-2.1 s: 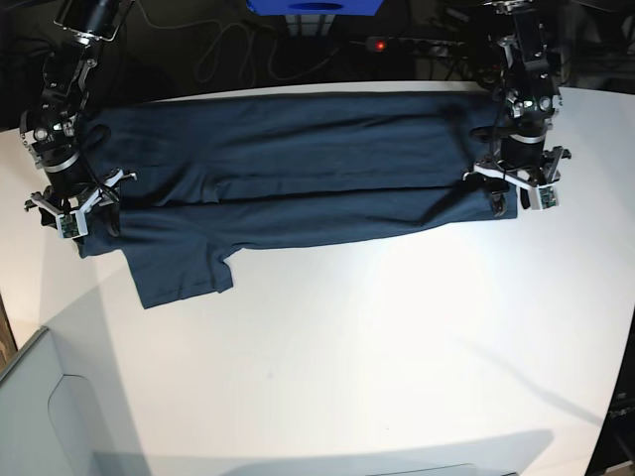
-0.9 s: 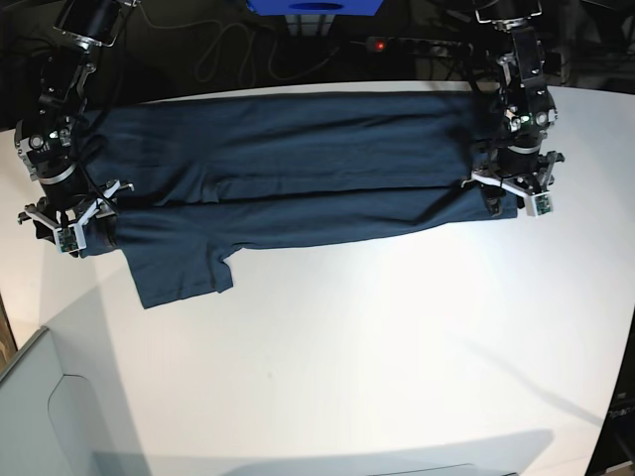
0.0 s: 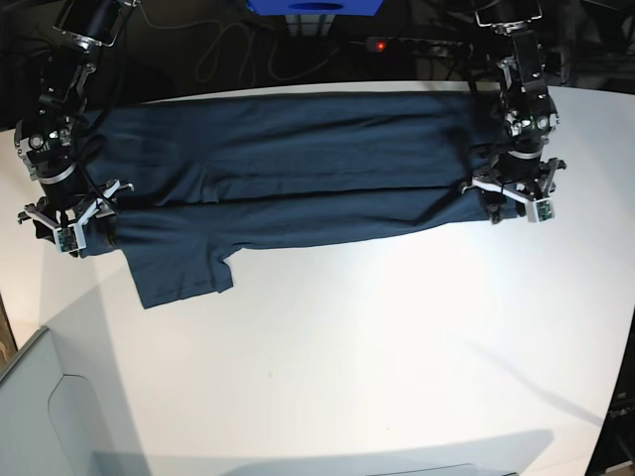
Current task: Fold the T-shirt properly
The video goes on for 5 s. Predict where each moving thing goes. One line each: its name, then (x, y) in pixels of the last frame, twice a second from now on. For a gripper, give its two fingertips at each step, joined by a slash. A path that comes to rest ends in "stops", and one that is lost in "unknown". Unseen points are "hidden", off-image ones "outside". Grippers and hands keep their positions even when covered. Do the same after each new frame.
dark blue T-shirt: (280, 177) (280, 177) (280, 177) (280, 177) (280, 177) (279, 177) (279, 177) (283, 184) (294, 179) (288, 166) (287, 165)
robot's left gripper: (531, 218)/(508, 224) (522, 217)/(499, 223) (511, 219)/(510, 219) (516, 219)/(515, 219) (518, 220)/(517, 220) (518, 221)/(517, 221) (518, 220)/(517, 221) (525, 237)/(524, 238) (556, 250)/(554, 250) (546, 221)/(545, 221) (544, 218)/(543, 218)
robot's right gripper: (100, 252)/(69, 259) (100, 252)/(69, 258) (100, 252)/(69, 258) (110, 284)/(77, 291) (141, 282)/(113, 289) (140, 268)/(112, 275) (136, 270)/(134, 270) (116, 310)/(115, 311) (120, 275)/(118, 276) (117, 225)/(116, 226) (113, 198)/(112, 199)

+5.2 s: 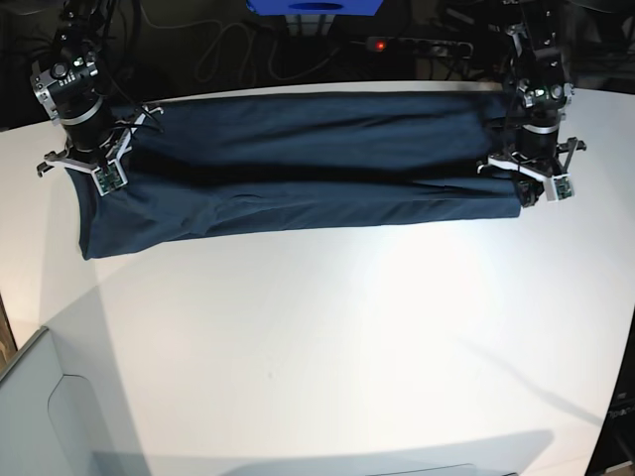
robot's left gripper: (541, 207)/(540, 207) (536, 184)/(535, 185) (533, 185)/(532, 186) (532, 185)/(531, 185) (533, 183)/(532, 184) (533, 181)/(532, 182) (539, 171)/(521, 175) (550, 193)/(519, 201) (515, 164)/(487, 171) (522, 147)/(491, 152) (535, 173)/(505, 180)
robot's right gripper: (111, 194)/(110, 194) (111, 188)/(110, 189) (119, 161)/(118, 161) (109, 144)/(108, 145) (126, 135)/(124, 136) (107, 144)/(106, 145) (123, 171)/(122, 171) stops

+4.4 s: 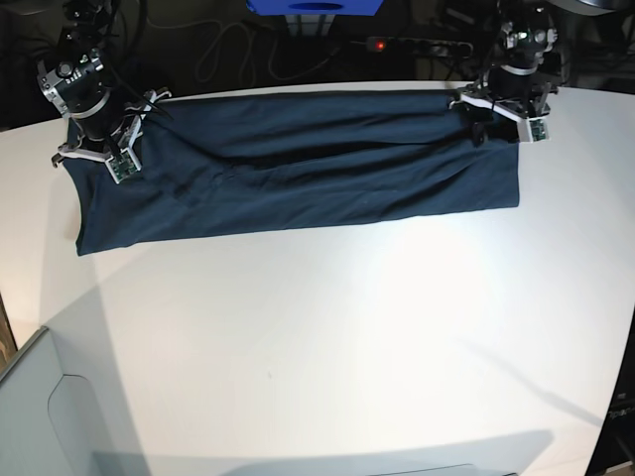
dark blue T-shirt: (285, 162) (285, 162) (285, 162) (285, 162) (285, 162) (285, 162) (285, 162) (305, 166) (285, 167) (260, 168) (249, 168)
robot's left gripper: (520, 142)/(491, 147) (531, 169)/(500, 175) (519, 132)/(491, 139) (538, 147)/(508, 154) (549, 150)/(522, 160) (531, 155)/(504, 164) (521, 152)/(517, 153) (543, 170)/(541, 171) (490, 186)/(487, 187) (380, 205)/(377, 205) (319, 204)/(316, 203)
robot's right gripper: (126, 174)/(125, 175) (127, 173)/(126, 174) (127, 176)/(126, 176) (139, 192)/(138, 192) (145, 181)/(144, 182) (146, 181)/(145, 181) (146, 181)/(145, 181) (146, 181)/(145, 181) (142, 188)/(141, 188) (138, 195)/(137, 195) (137, 196)/(136, 196)

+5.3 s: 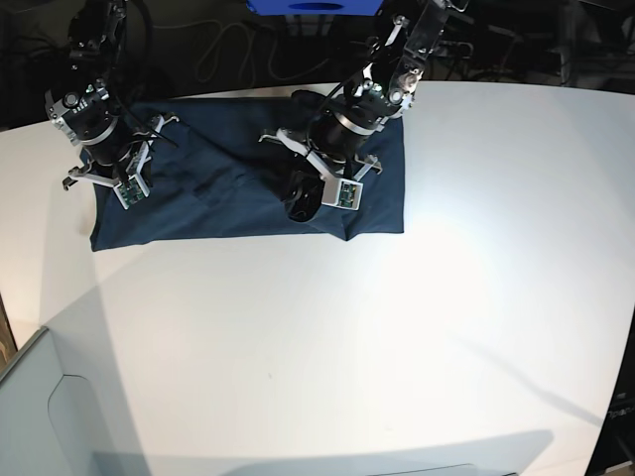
robot's left gripper: (306, 208)/(303, 207) (287, 201)/(284, 201) (290, 205)/(274, 202) (336, 212)/(317, 208) (320, 168)/(302, 163) (235, 175)/(218, 163) (355, 193)/(337, 186) (322, 222)/(304, 218) (293, 262)/(274, 257) (452, 224)/(434, 226) (445, 205)/(428, 207)
robot's right gripper: (137, 196)/(136, 197) (137, 198)/(136, 199) (137, 198)/(136, 199) (137, 199)/(136, 199) (139, 199)/(137, 200) (137, 197)/(136, 198) (137, 199)/(136, 199) (137, 199)/(136, 200) (128, 198)/(96, 211) (120, 193)/(83, 202) (128, 196)/(92, 203)

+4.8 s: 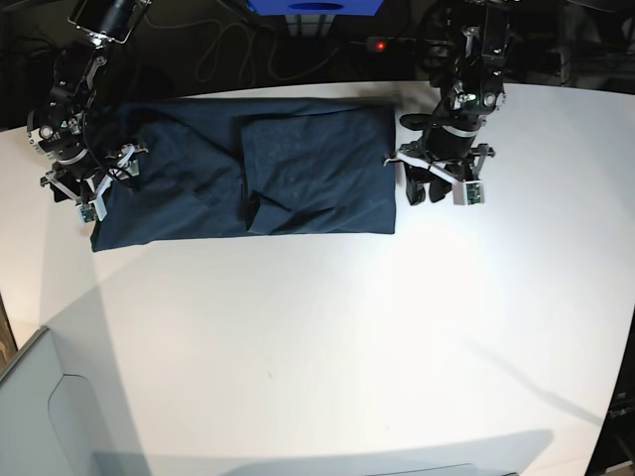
dark blue T-shirt: (244, 169) (247, 172) (251, 176) (256, 179) (268, 182) (306, 178) (316, 175) (320, 170) stops
robot's left gripper: (445, 208)/(428, 211) (446, 197)/(428, 199) (456, 200)/(438, 201) (469, 193)/(452, 195) (449, 195)/(432, 197) (438, 200)/(420, 201) (437, 193)/(420, 195) (437, 194)/(420, 195) (461, 184)/(443, 186) (526, 191)/(509, 197) (527, 193)/(510, 198)
robot's right gripper: (125, 197)/(88, 205) (133, 201)/(98, 206) (134, 207)/(116, 210) (121, 206)/(118, 206) (172, 239)/(168, 241) (307, 215)/(305, 219) (345, 201)/(343, 204) (365, 177)/(350, 204) (321, 210)/(295, 242) (303, 208)/(287, 226) (340, 169)/(338, 171)

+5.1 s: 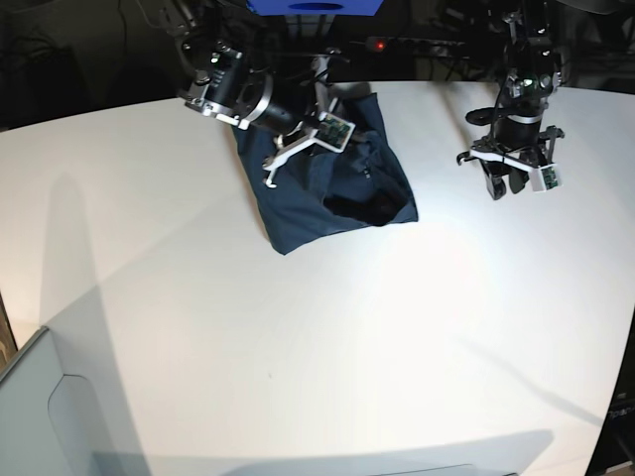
dark blue T-shirt: (321, 169) (321, 168) (321, 168) (321, 168) (321, 168) (320, 168) (318, 168) (319, 174) (318, 181) (320, 183) (325, 179)
robot's left gripper: (527, 194)/(510, 199) (526, 192)/(510, 198) (522, 193)/(502, 201) (488, 194)/(468, 203) (449, 206)/(428, 213) (443, 208)/(422, 215) (416, 216)/(412, 218) (416, 242)/(415, 243) (383, 277)/(382, 277) (427, 261)/(426, 261) (434, 247)/(418, 251)
robot's right gripper: (350, 157)/(349, 160) (356, 139)/(344, 161) (368, 127)/(354, 156) (359, 131)/(345, 161) (359, 129)/(345, 159) (357, 129)/(343, 159) (355, 128)/(341, 158) (345, 142)/(344, 143) (340, 144)/(339, 146) (349, 125)/(348, 127) (358, 101)/(345, 137)

